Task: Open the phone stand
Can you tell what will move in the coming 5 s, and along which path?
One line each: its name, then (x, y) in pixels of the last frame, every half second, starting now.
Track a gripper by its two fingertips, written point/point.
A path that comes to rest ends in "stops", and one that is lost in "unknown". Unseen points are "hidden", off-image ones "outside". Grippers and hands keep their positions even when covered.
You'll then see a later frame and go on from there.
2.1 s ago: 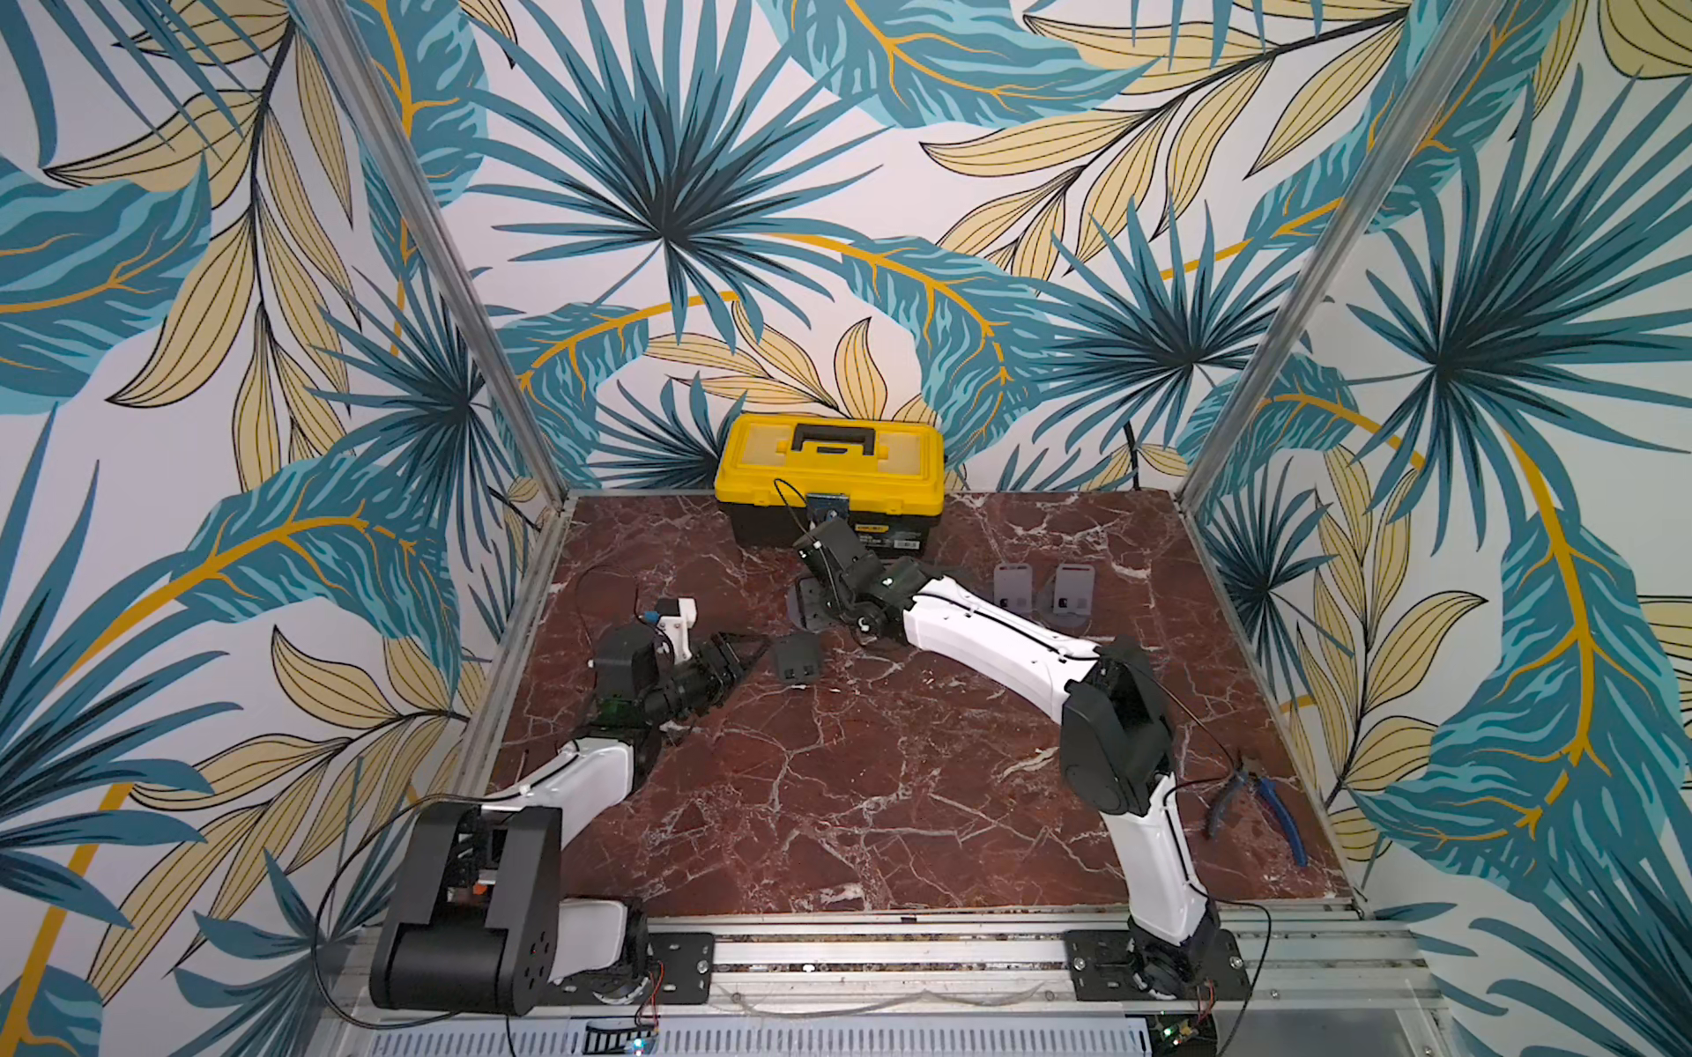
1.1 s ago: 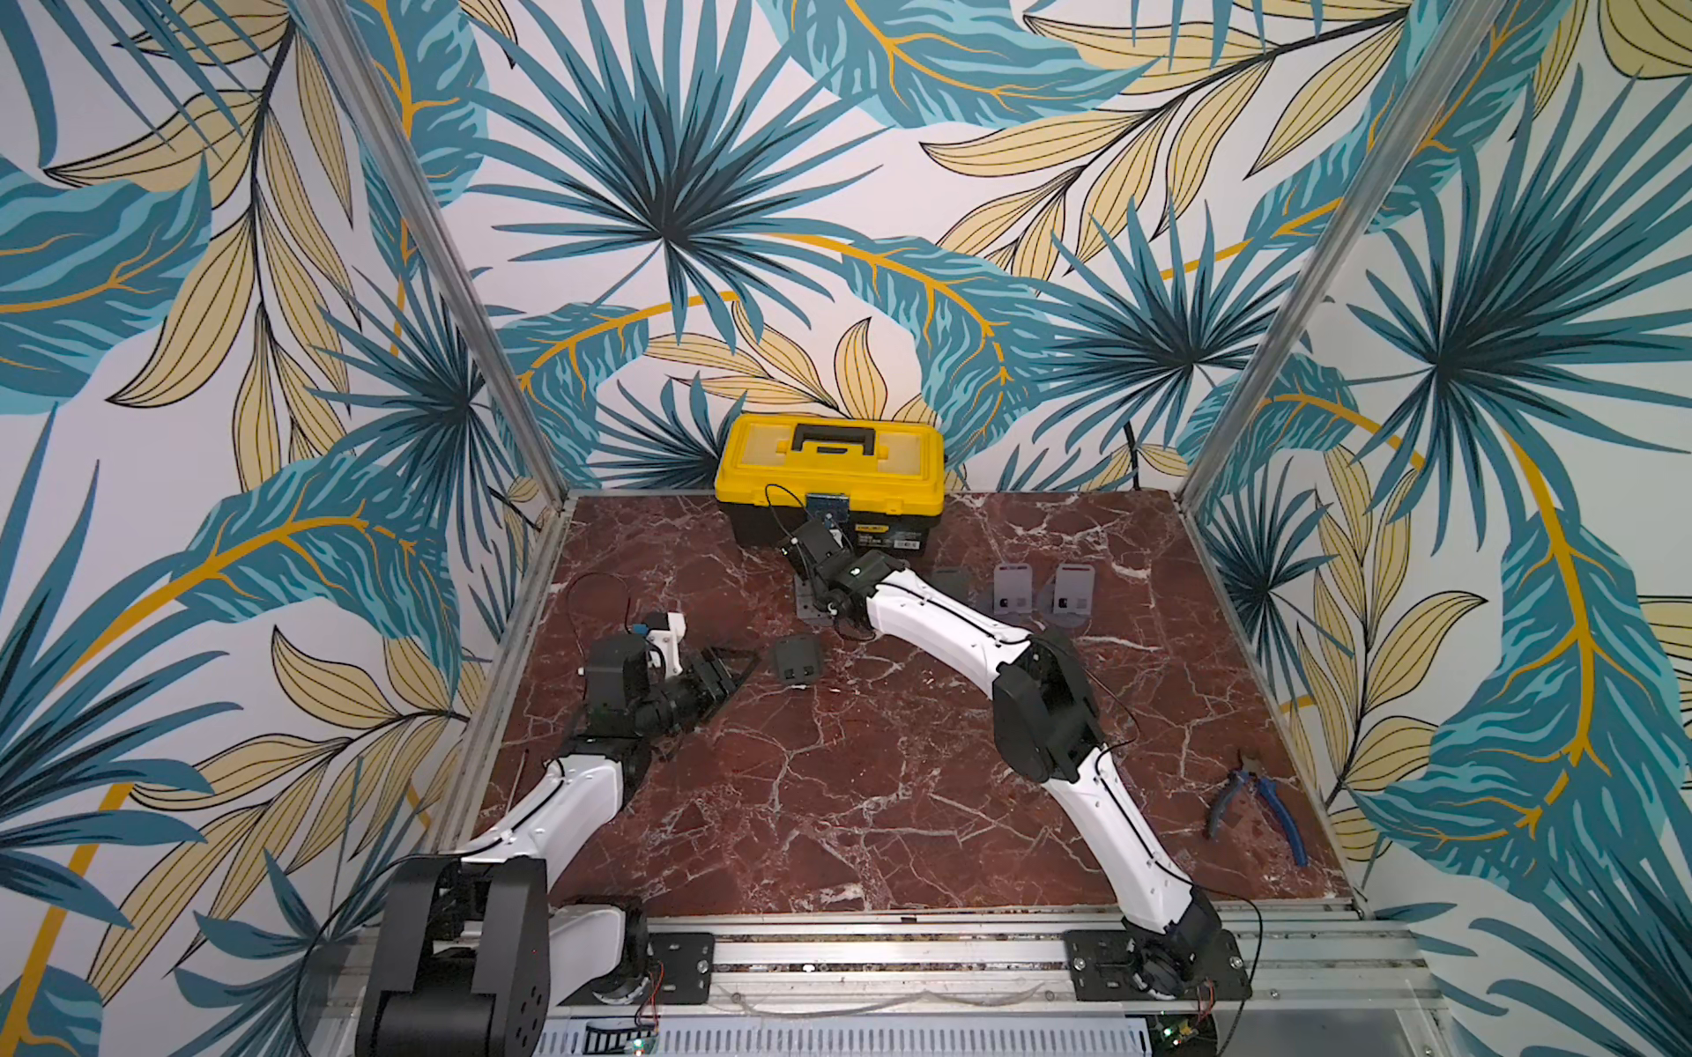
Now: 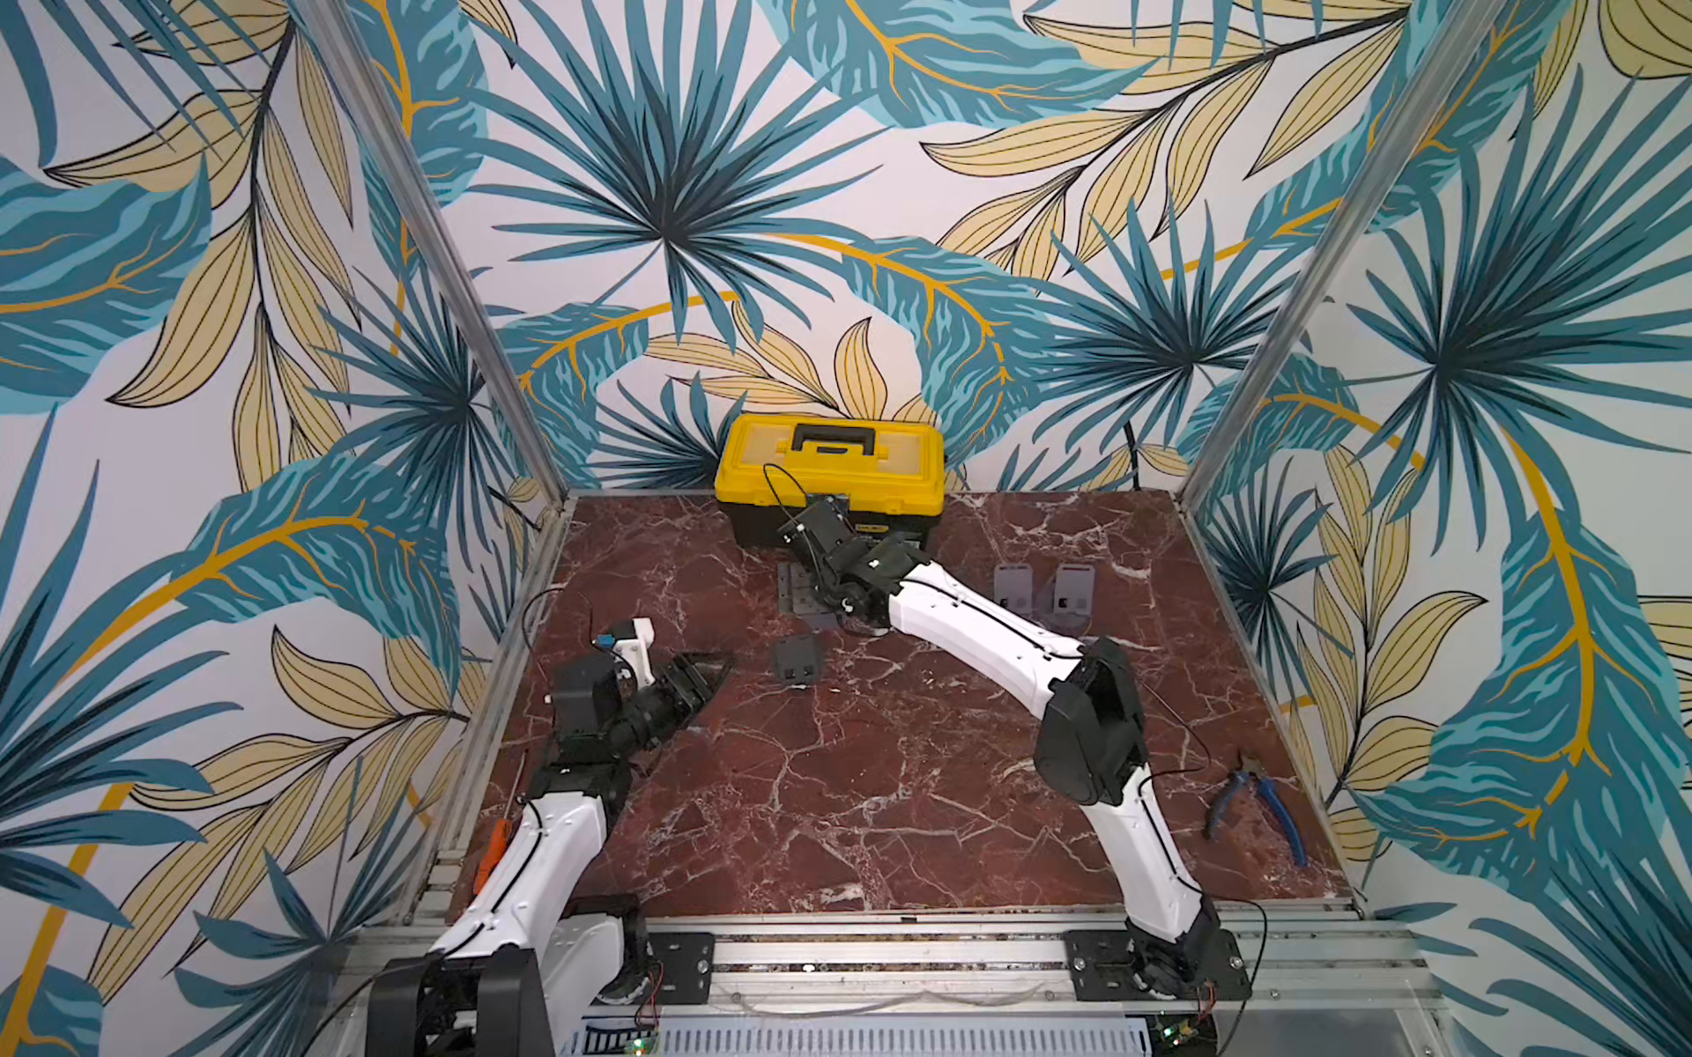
robot's left gripper: (717, 675)/(732, 657) (702, 688)/(718, 668) (703, 692)/(718, 672) (702, 692)/(717, 672) (703, 692)/(717, 672) (704, 695)/(719, 676) (740, 722)/(756, 708) (763, 722)/(782, 709) (772, 688)/(790, 677) stops
robot's right gripper: (786, 587)/(841, 583) (771, 663)/(824, 653) (767, 665)/(815, 655) (772, 668)/(817, 657) (775, 664)/(814, 654) (780, 666)/(814, 658) (788, 649)/(826, 646) stops

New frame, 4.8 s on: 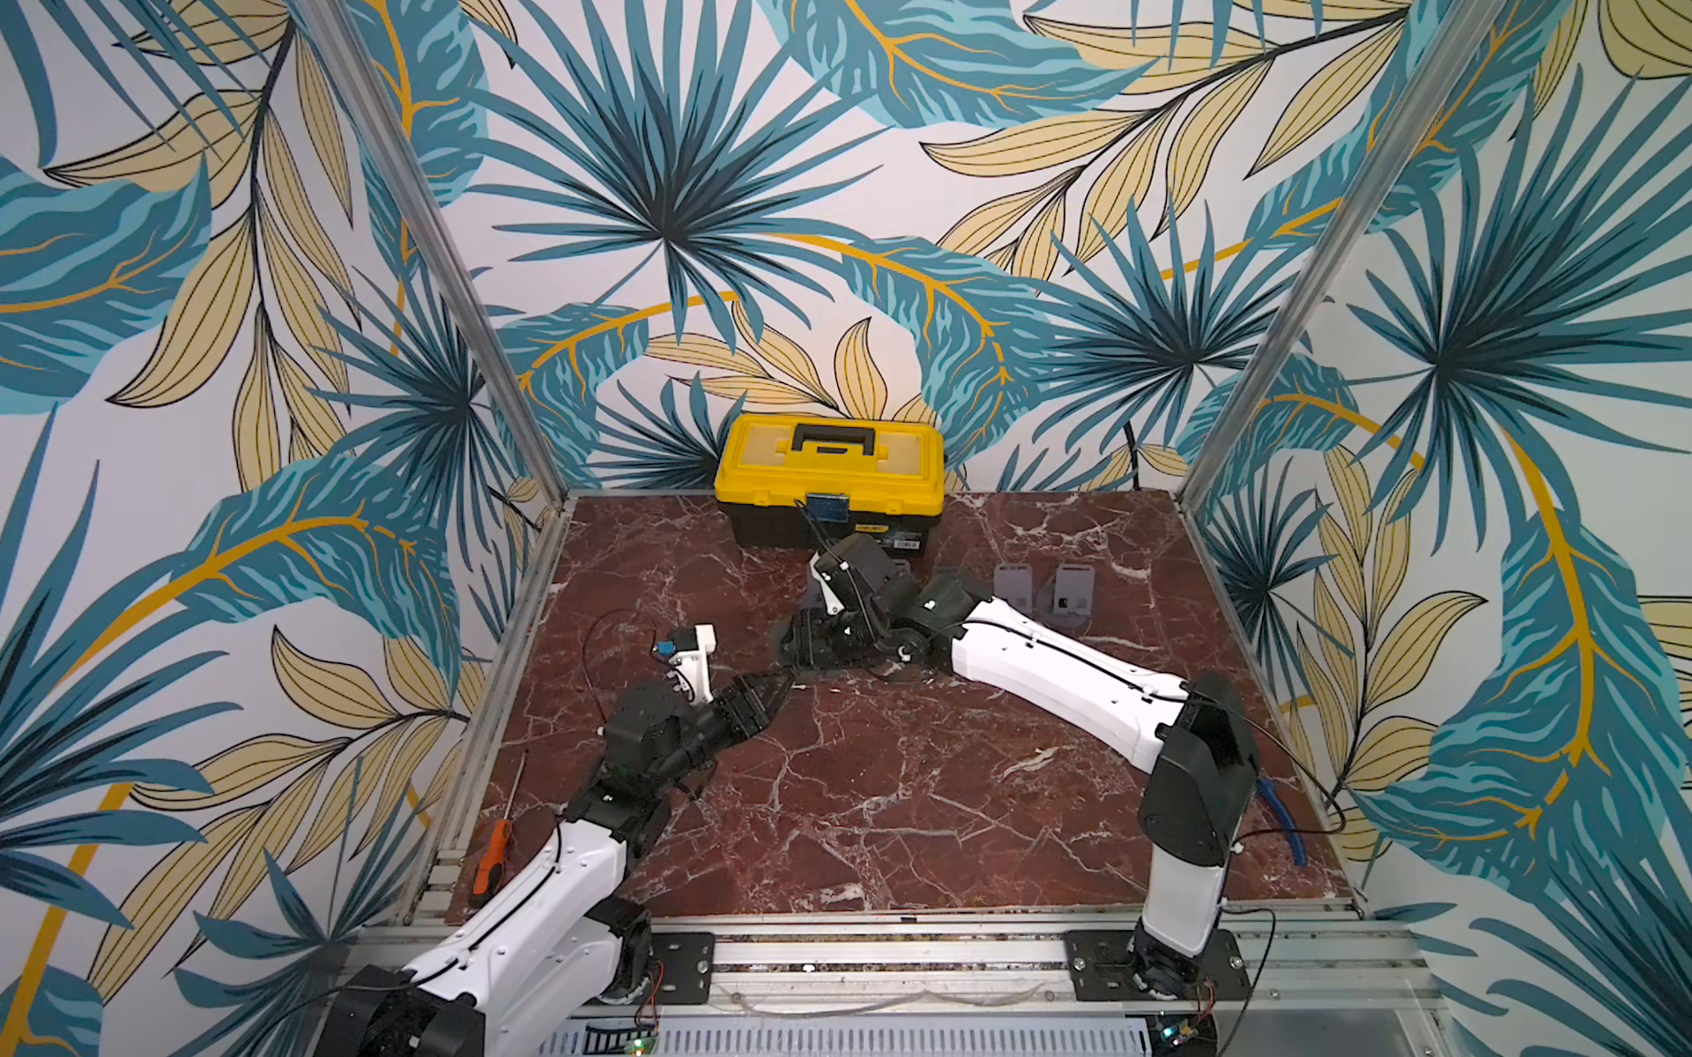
robot's left gripper: (777, 682)/(794, 674) (783, 674)/(799, 667) (793, 658)/(797, 656) (795, 652)/(795, 652) (801, 653)/(801, 653) (794, 656)/(808, 658) (811, 659)/(824, 661) (817, 653)/(819, 654) stops
robot's right gripper: (783, 648)/(821, 648) (783, 649)/(820, 648) (782, 644)/(819, 644) (787, 639)/(824, 641) (807, 641)/(843, 642) (806, 649)/(842, 650) (802, 653)/(837, 653) (796, 654)/(832, 654) (793, 644)/(846, 645) (812, 619)/(865, 620) (797, 615)/(847, 614)

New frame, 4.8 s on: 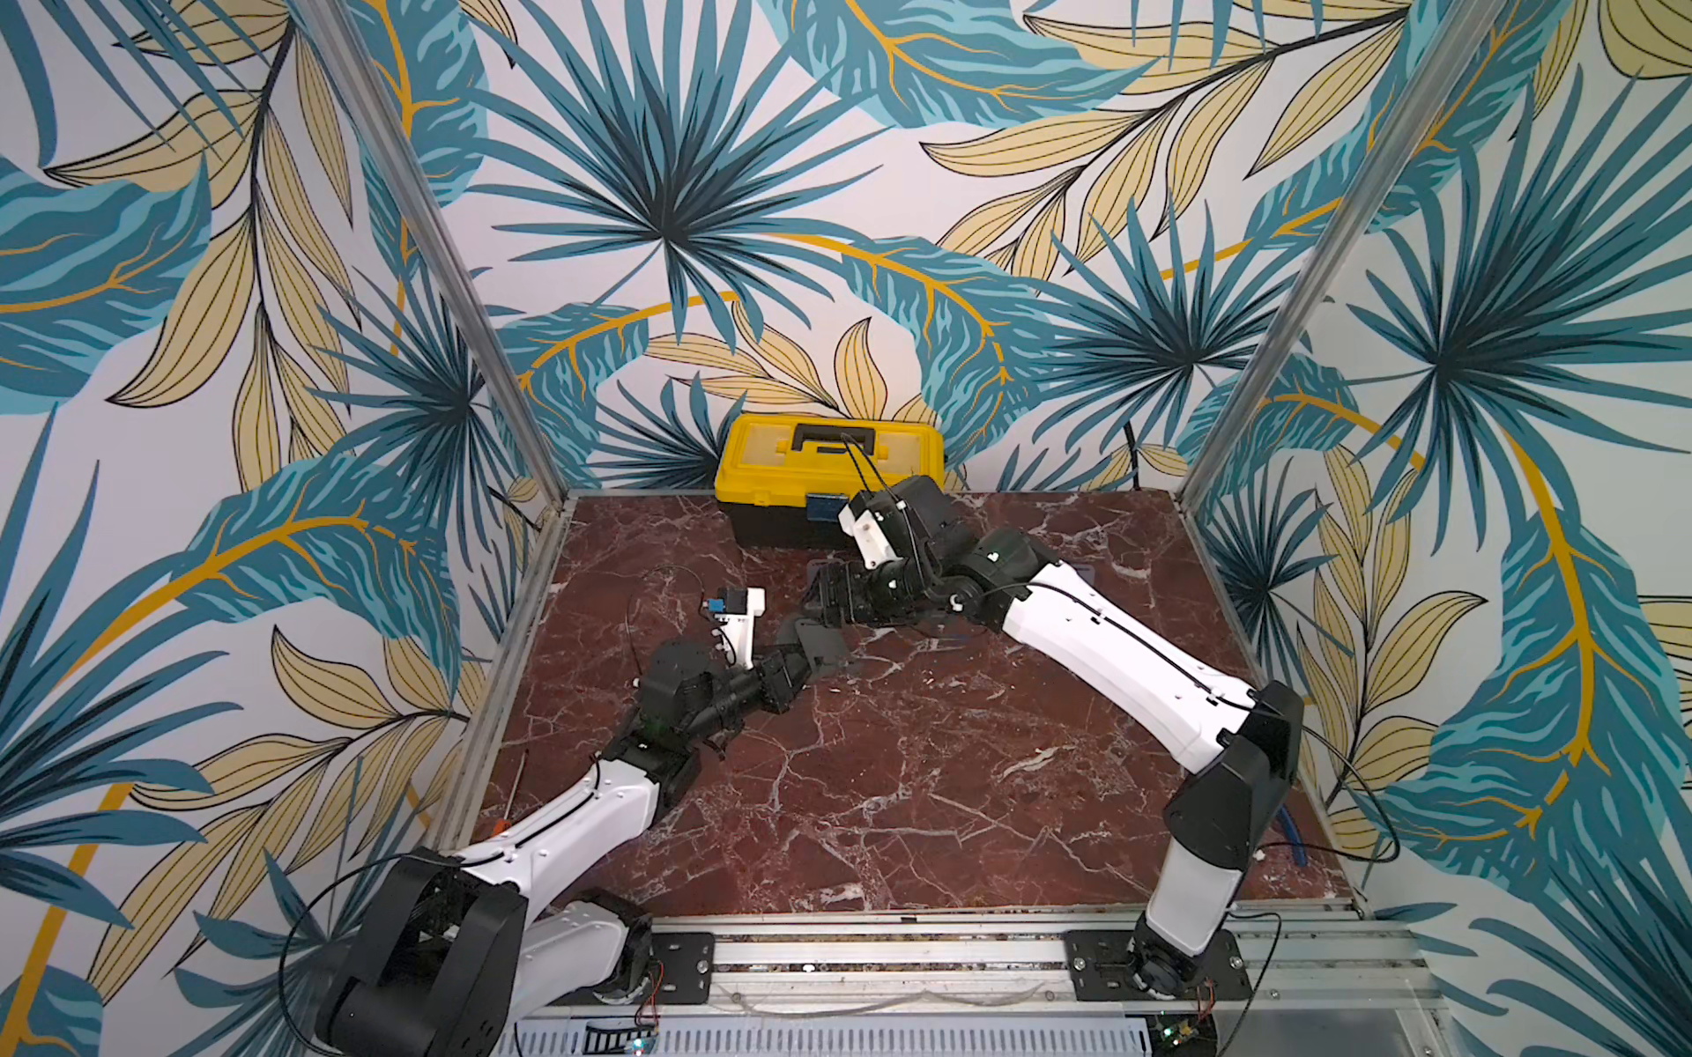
robot's right gripper: (802, 609)/(852, 609) (797, 631)/(845, 629) (798, 636)/(832, 633) (808, 627)/(845, 625) (822, 619)/(860, 618) (828, 622)/(868, 620) (824, 626)/(864, 624) (824, 610)/(889, 605) (785, 624)/(849, 612) (776, 638)/(830, 625) (789, 636)/(828, 626)

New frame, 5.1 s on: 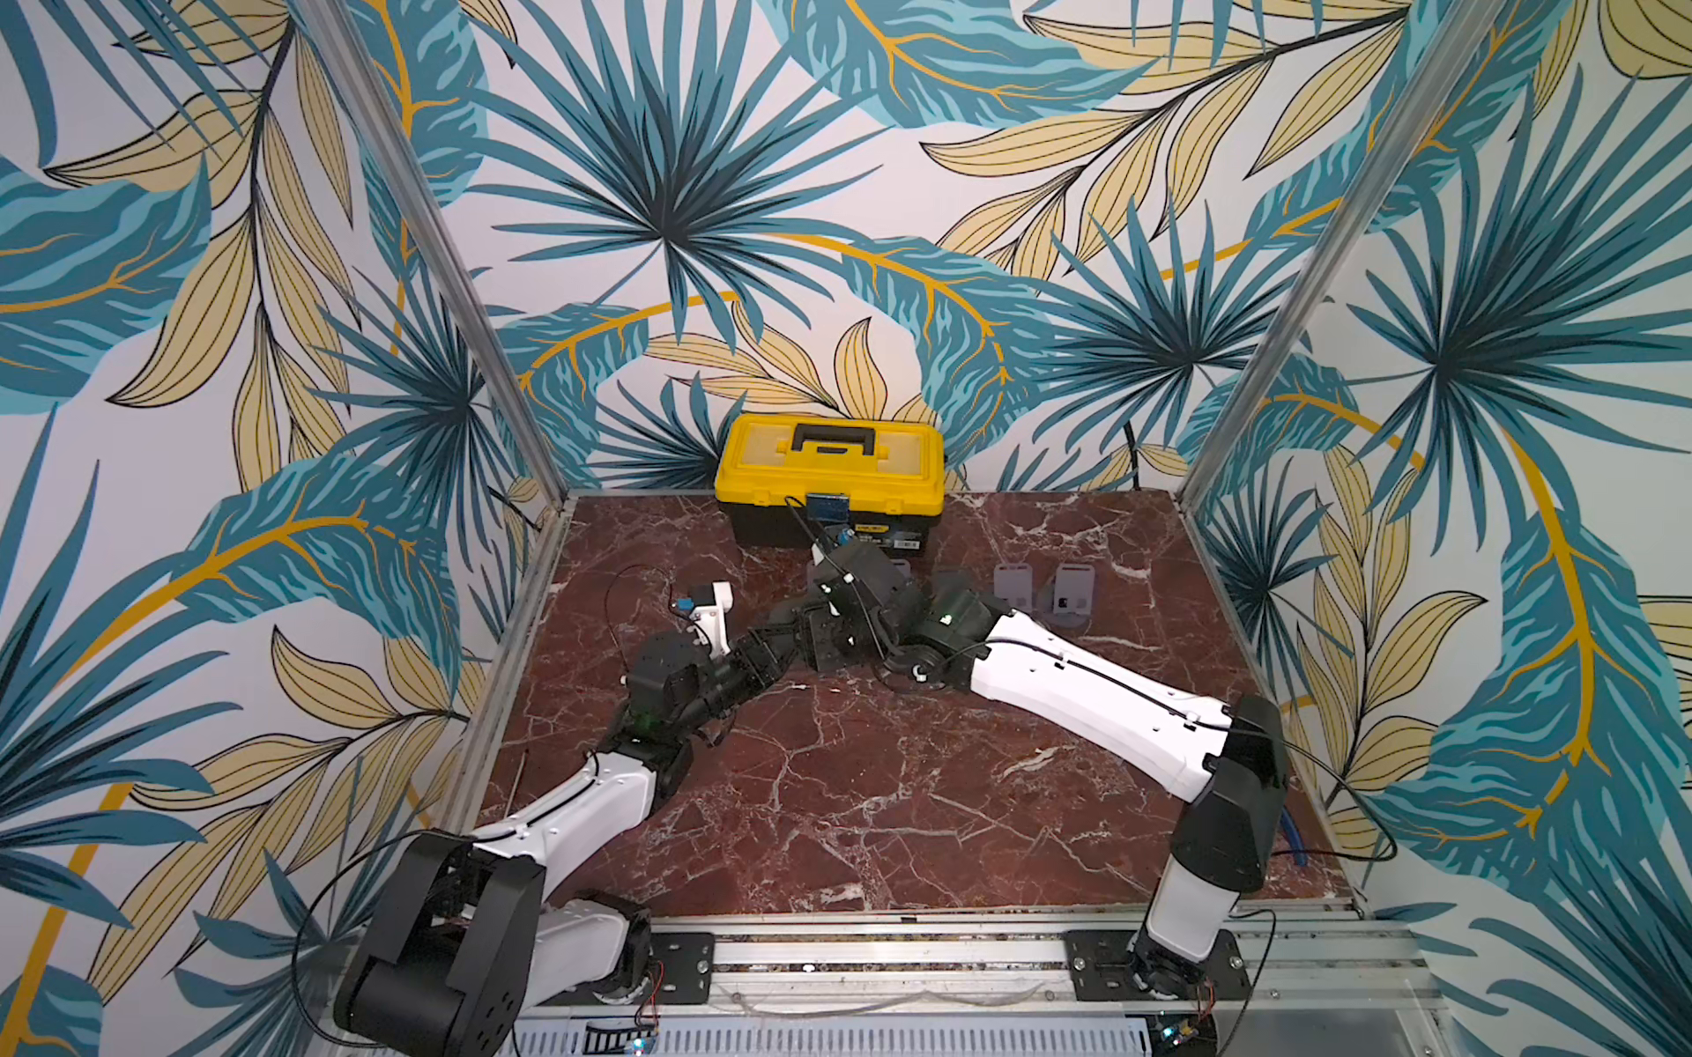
dark grey phone stand: (806, 632) (941, 597) (1110, 597) (1146, 604) stops
robot's left gripper: (800, 638)/(808, 631) (795, 663)/(805, 655) (792, 664)/(803, 656) (796, 647)/(808, 639) (799, 629)/(811, 621) (799, 633)/(811, 625) (799, 627)/(812, 619) (718, 592)/(765, 576) (649, 615)/(715, 607) (642, 640)/(709, 636) (628, 625)/(697, 626)
robot's right gripper: (798, 633)/(837, 625) (936, 588)/(976, 586) (1110, 594)/(1153, 597) (1143, 601)/(1182, 604) (1125, 599)/(1161, 598) (1118, 605)/(1153, 604) (1109, 605)/(1162, 605) (1153, 572)/(1227, 585) (1104, 673)/(1172, 690) (1086, 640)/(1154, 652) (1078, 631)/(1145, 639)

